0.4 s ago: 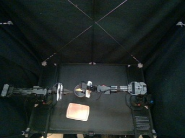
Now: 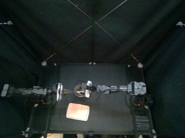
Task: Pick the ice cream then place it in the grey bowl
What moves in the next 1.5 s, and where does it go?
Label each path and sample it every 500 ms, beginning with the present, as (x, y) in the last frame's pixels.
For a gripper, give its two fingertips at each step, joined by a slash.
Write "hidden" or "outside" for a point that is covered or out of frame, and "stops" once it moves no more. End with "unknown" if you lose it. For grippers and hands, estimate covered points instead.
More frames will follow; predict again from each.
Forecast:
right gripper: (79, 86)/(80, 94) (85, 83)/(86, 91) (97, 87)/(98, 95) (109, 91)/(110, 98)

